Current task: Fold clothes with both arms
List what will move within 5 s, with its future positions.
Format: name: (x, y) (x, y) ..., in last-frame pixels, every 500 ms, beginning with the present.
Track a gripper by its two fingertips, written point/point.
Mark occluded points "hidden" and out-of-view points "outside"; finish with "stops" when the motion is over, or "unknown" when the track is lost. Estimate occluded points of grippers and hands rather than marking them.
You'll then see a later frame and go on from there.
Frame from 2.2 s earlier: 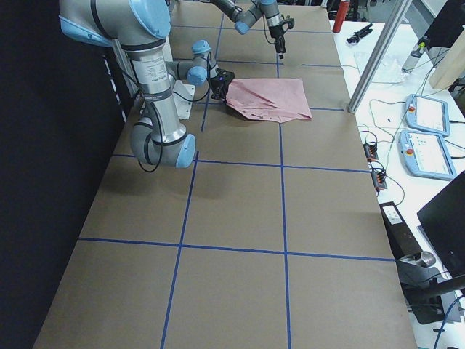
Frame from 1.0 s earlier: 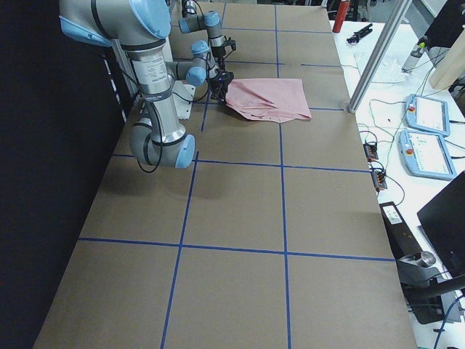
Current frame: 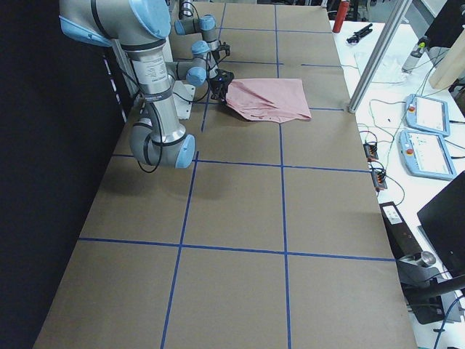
pink shirt: (270, 99) (270, 99) (269, 99) (269, 99) (267, 100) (258, 102) (249, 103) (247, 105) stops
robot's left gripper: (218, 81)/(218, 83) (218, 83)/(218, 84) (220, 82)/(220, 83) (221, 82)/(221, 82) (223, 76)/(223, 76) (214, 57)/(214, 57) (220, 59)/(220, 59) (243, 69)/(243, 69) (270, 72)/(270, 74) (288, 63)/(286, 71) (282, 58)/(279, 66)
robot's right gripper: (226, 103)/(226, 103) (226, 103)/(226, 104) (226, 103)/(226, 104) (226, 104)/(226, 104) (225, 100)/(225, 100) (214, 86)/(214, 86) (217, 90)/(217, 90) (240, 99)/(240, 99) (269, 106)/(268, 108) (293, 112)/(289, 121) (293, 114)/(291, 126)

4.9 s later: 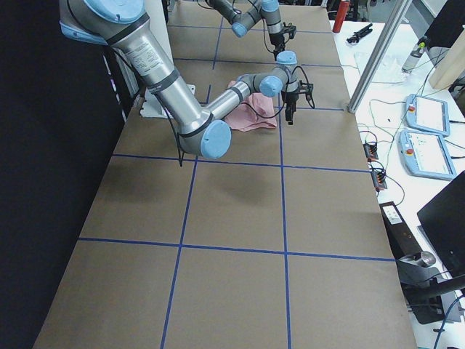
robot's left gripper: (284, 59)/(280, 67) (280, 40)/(274, 48) (286, 6)/(278, 14) (275, 1)/(269, 8) outside/(265, 0) outside stops
robot's right gripper: (293, 112)/(291, 125) (291, 134)/(292, 148) (284, 188)/(290, 208) (261, 225)/(264, 249) (254, 224)/(253, 250) (249, 233)/(247, 259) stops

